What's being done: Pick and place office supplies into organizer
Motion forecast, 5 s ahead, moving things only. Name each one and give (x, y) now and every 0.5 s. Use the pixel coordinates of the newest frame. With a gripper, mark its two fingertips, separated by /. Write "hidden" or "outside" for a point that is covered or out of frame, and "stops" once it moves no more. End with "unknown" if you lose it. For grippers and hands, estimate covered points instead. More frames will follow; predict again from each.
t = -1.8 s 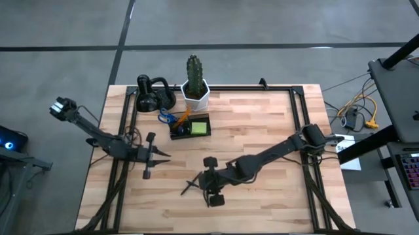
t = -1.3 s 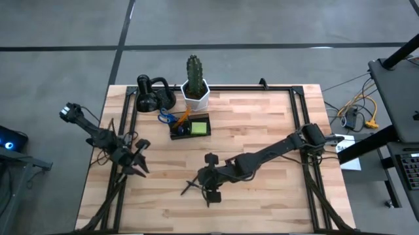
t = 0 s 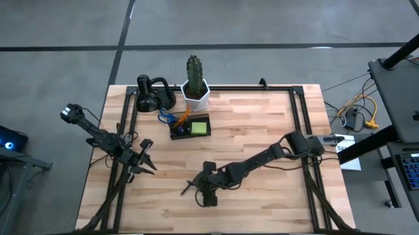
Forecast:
black pen: (198, 187) (198, 187) (198, 187) (197, 187) (194, 183) (189, 157) (194, 131) (181, 119) stops
robot's right gripper: (200, 190)/(200, 182) (200, 190)/(200, 182) (200, 188)/(200, 184) (200, 187)/(200, 186) (197, 183)/(197, 182) (190, 157)/(190, 156) (188, 133)/(188, 132) (177, 120)/(177, 119) (175, 112)/(175, 111) (175, 108)/(175, 107) (176, 108)/(177, 107)

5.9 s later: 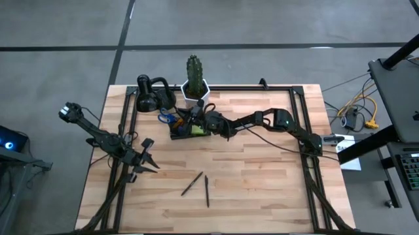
robot's right gripper: (177, 110)/(177, 109) (176, 113)/(177, 113) (177, 114)/(178, 113) (177, 113)/(177, 113) (177, 114)/(177, 113) (176, 116)/(176, 115) (175, 116)/(176, 114) (170, 131)/(171, 127) (185, 159)/(184, 152) (197, 179)/(193, 173) (196, 190)/(191, 184)

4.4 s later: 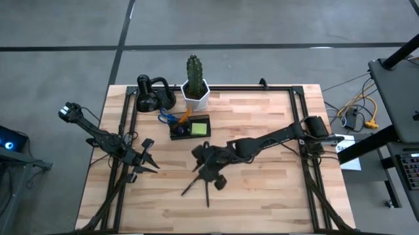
robot's right gripper: (196, 177)/(192, 171) (196, 188)/(191, 182) (195, 190)/(190, 185) (196, 181)/(192, 175) (196, 182)/(192, 177) (198, 182)/(194, 177) (197, 182)/(194, 178) (204, 183)/(200, 180) (209, 186)/(204, 185) stops

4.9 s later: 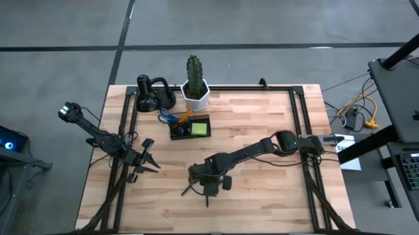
black pen: (207, 191) (207, 189) (195, 177) (183, 164) (179, 156) (174, 154) (168, 153) (164, 153) stops
robot's left gripper: (161, 170)/(159, 173) (161, 170)/(159, 173) (161, 170)/(159, 173) (161, 170)/(159, 173) (162, 165)/(161, 168) (160, 159)/(159, 162) (155, 154)/(155, 158) (151, 149)/(153, 159) (160, 149)/(162, 160) (167, 152)/(169, 163) (164, 151)/(166, 159)
robot's right gripper: (208, 187)/(206, 186) (209, 185)/(208, 185) (200, 179)/(200, 179) (187, 163)/(187, 162) (185, 156)/(185, 156) (180, 151)/(180, 151) (175, 150)/(175, 150) (170, 150)/(170, 150) stops

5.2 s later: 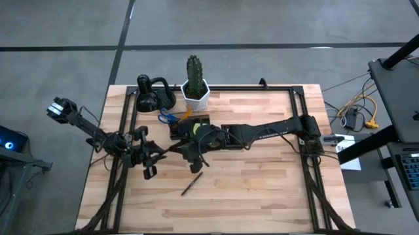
black pen: (163, 153) (165, 151) (166, 143) (168, 136) (174, 129) (178, 123) (180, 119) stops
robot's left gripper: (165, 152)/(165, 156) (166, 150)/(166, 151) (167, 143)/(167, 144) (168, 140)/(168, 141) (177, 126)/(177, 127) (181, 119)/(182, 119) (182, 107)/(183, 108) (182, 110)/(183, 111) stops
robot's right gripper: (170, 148)/(170, 148) (175, 149)/(175, 147) (197, 156)/(196, 151) (220, 145)/(220, 143) (233, 135)/(233, 133) (232, 122)/(232, 120) stops

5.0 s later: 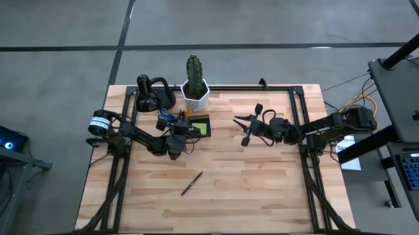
robot's left gripper: (182, 111)/(183, 111) (183, 113)/(184, 114) (183, 113)/(184, 113) (182, 111)/(183, 112) (181, 111)/(183, 112) (179, 111)/(185, 112) (181, 109)/(187, 111) (184, 106)/(189, 109) (191, 123)/(196, 127) (191, 141)/(197, 146) (207, 167)/(209, 175)

